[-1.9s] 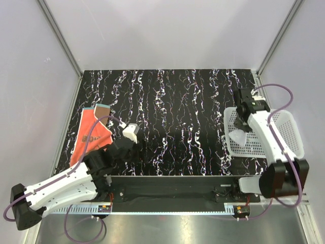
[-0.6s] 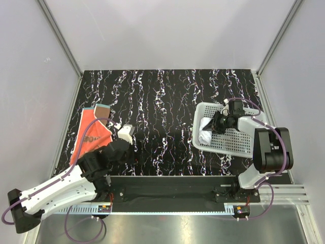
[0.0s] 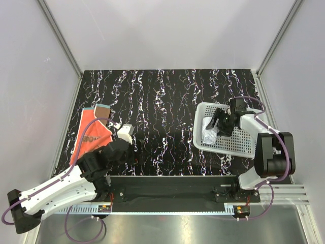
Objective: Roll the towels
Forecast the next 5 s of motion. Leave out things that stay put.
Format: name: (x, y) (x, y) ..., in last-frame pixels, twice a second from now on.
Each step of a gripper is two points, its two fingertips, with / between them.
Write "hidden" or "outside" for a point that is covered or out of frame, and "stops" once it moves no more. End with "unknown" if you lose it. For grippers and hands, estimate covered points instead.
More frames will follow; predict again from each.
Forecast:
white perforated basket: (232, 130) (232, 130) (232, 130) (234, 130) (244, 130) (257, 130) (264, 130) stops
rolled white towel: (210, 131) (211, 131) (211, 131) (212, 131) (221, 133) (234, 134) (242, 134) stops
robot's left gripper: (134, 151)/(149, 153) (134, 151)/(149, 153) (134, 150)/(149, 152) (131, 148)/(146, 150) (131, 148)/(146, 150) (131, 148)/(146, 149) (122, 143)/(139, 142) (95, 119)/(109, 110) (94, 118)/(104, 110) (98, 115)/(99, 114) (90, 118)/(99, 112)
robot's right gripper: (207, 128)/(217, 134) (210, 113)/(223, 120) (182, 123)/(188, 125) (183, 131)/(187, 132) (198, 133)/(202, 134) (209, 135)/(214, 136) (210, 134)/(218, 137) (180, 135)/(190, 136) (177, 145)/(188, 146) (180, 148)/(191, 149) (183, 150)/(194, 151)

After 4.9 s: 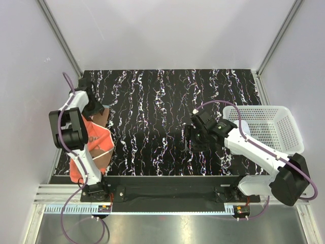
orange and brown bear towel: (92, 142) (92, 142) (92, 142) (95, 142) (129, 142) (148, 146) (148, 146) (148, 146) (151, 146) (165, 146) (165, 146)
robot's left gripper: (92, 120)/(100, 115) (88, 118)/(97, 112) (94, 124)/(97, 121) (111, 116)/(111, 116) (164, 129)/(164, 129) (159, 140)/(174, 145) (123, 140)/(138, 138) (120, 151)/(135, 148) (122, 153)/(136, 150) (125, 157)/(137, 154) (133, 152)/(145, 150)
robot's right gripper: (182, 150)/(194, 151) (183, 150)/(194, 151) (184, 152)/(195, 153) (188, 151)/(200, 152) (201, 141)/(215, 146) (197, 140)/(211, 145) (174, 134)/(185, 135) (175, 138)/(181, 138) (180, 140)/(180, 140) (199, 146)/(199, 146) (199, 150)/(199, 150)

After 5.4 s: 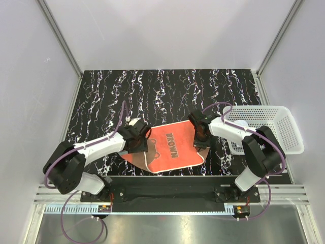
orange and brown bear towel: (165, 146) (164, 146) (164, 146) (164, 146) (164, 146) (164, 146) (164, 146) (164, 144) (161, 125) (160, 109) (160, 127)
robot's left gripper: (136, 150)/(145, 149) (138, 150)/(144, 149) (137, 149)/(141, 149) (133, 146)/(135, 146) (136, 145)/(143, 145) (138, 148)/(142, 148) (138, 148)/(139, 148) (130, 140)/(130, 140) (119, 98)/(119, 98) (107, 101)/(108, 100) (113, 144)/(113, 143)
robot's right gripper: (198, 151)/(198, 151) (198, 151)/(198, 151) (198, 151)/(198, 151) (198, 152)/(198, 152) (198, 152)/(198, 152) (198, 152)/(198, 152) (198, 152)/(198, 152) (200, 147)/(200, 147) (198, 107)/(198, 107) (204, 110)/(204, 110) (203, 146)/(203, 146)

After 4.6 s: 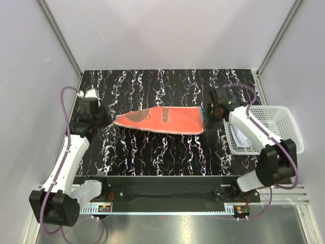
orange and brown bear towel: (161, 120) (160, 130) (158, 139) (159, 139) (160, 139) (160, 133) (160, 129) (160, 126) stops
robot's left gripper: (109, 118)/(110, 118) (114, 148)/(115, 147) (115, 155)/(115, 155) (116, 153)/(117, 153) (116, 152)/(116, 151) (112, 131)/(113, 130) (112, 124)/(113, 124) (113, 122)/(113, 122) (113, 120)/(114, 119) (103, 116)/(118, 107) (101, 126)/(117, 119)
robot's right gripper: (204, 127)/(204, 127) (203, 145)/(203, 145) (202, 151)/(202, 151) (202, 151)/(202, 151) (205, 144)/(205, 144) (203, 131)/(203, 131) (203, 115)/(203, 115) (202, 112)/(202, 112) (201, 110)/(202, 110) (197, 105)/(211, 109) (197, 127)/(203, 130)

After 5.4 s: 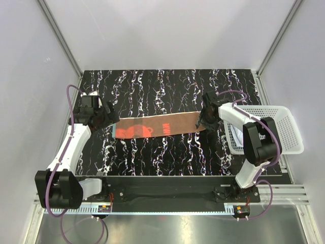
orange and brown bear towel: (160, 126) (161, 126) (163, 125) (159, 125) (152, 125) (147, 125) (143, 127) stops
robot's left gripper: (102, 126)/(118, 119) (104, 126)/(120, 120) (104, 126)/(121, 120) (105, 126)/(121, 120) (101, 125)/(117, 117) (96, 124)/(112, 115) (95, 124)/(110, 115) (95, 124)/(110, 115) (96, 125)/(112, 116) (109, 128)/(123, 122) (112, 135)/(125, 130)
robot's right gripper: (198, 128)/(208, 133) (203, 127)/(209, 130) (207, 127)/(208, 127) (191, 108)/(191, 108) (160, 109)/(160, 109) (143, 116)/(144, 116) (136, 121)/(136, 121) (121, 134)/(136, 131) (129, 122)/(146, 119) (163, 132)/(177, 134) (164, 134)/(165, 135)

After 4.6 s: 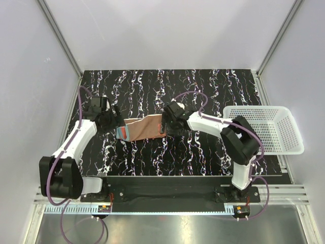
orange and brown bear towel: (142, 128) (142, 128) (143, 130) (144, 134) (144, 135) (144, 135) (144, 135) (144, 135) (144, 134) (142, 133) (141, 133)
robot's left gripper: (110, 130)/(124, 124) (112, 135)/(125, 131) (117, 135)/(126, 132) (121, 134)/(127, 131) (121, 132)/(126, 130) (121, 129)/(127, 127) (121, 135)/(128, 133) (126, 133)/(127, 133) (127, 121)/(127, 121) (123, 125)/(124, 125) (115, 121)/(122, 119)
robot's right gripper: (162, 133)/(174, 135) (164, 135)/(164, 135) (166, 139)/(166, 139) (166, 145)/(166, 145) (166, 146)/(166, 146) (167, 147)/(167, 147) (167, 147)/(167, 147) (167, 147)/(167, 147) (166, 147)/(166, 147) (164, 147)/(164, 147) (160, 148)/(161, 148)

